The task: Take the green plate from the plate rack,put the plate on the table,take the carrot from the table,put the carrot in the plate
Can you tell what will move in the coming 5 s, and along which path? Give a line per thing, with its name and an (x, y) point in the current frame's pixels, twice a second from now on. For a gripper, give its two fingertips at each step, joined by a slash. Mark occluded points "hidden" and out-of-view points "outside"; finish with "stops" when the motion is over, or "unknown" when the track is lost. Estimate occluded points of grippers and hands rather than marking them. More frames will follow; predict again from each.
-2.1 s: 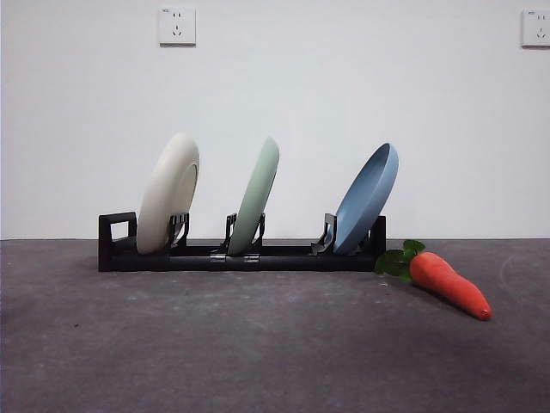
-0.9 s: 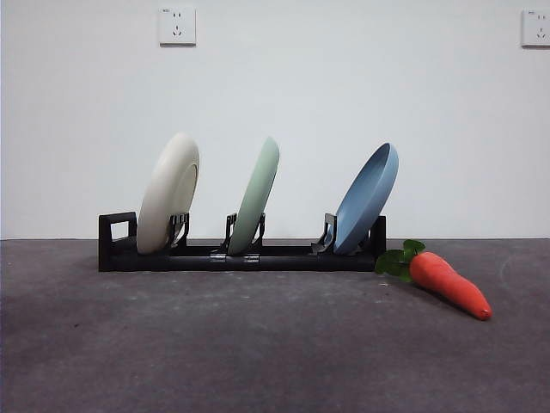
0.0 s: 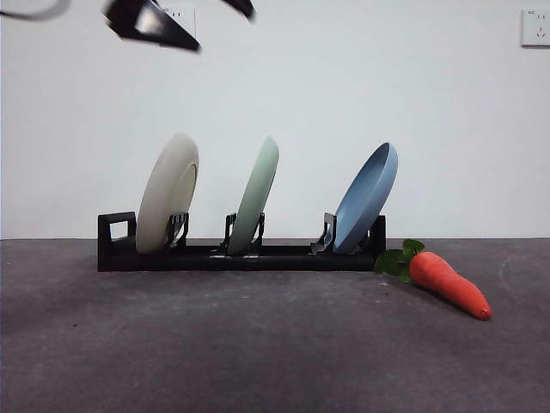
green plate: (254, 196) (254, 196) (254, 196) (258, 186) (254, 88) (252, 152) (264, 265) (270, 293) stops
left gripper: (199, 49)/(253, 19) (249, 154)/(300, 148) (258, 165)/(287, 166) (265, 158)/(282, 160) (266, 45)/(281, 48) (266, 128)/(282, 144) (266, 262)/(277, 284) (263, 282)/(284, 320) outside outside outside
right gripper: outside outside outside outside outside outside outside outside outside (398, 273)/(468, 278) (420, 278)/(465, 272)

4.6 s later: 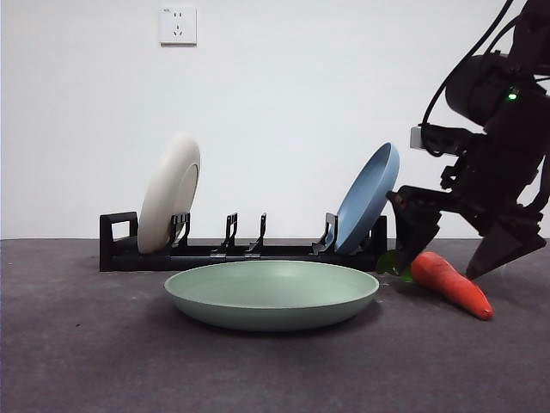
orange carrot with green leaves: (437, 279) (445, 271) (357, 273) (264, 275) (257, 280) stops
right gripper: (398, 273)/(468, 278) (427, 280)/(464, 271) (343, 282)/(382, 274) (251, 283)/(295, 279) (277, 153)/(357, 179) outside outside (533, 21)/(543, 33) (535, 23)/(546, 30) stops

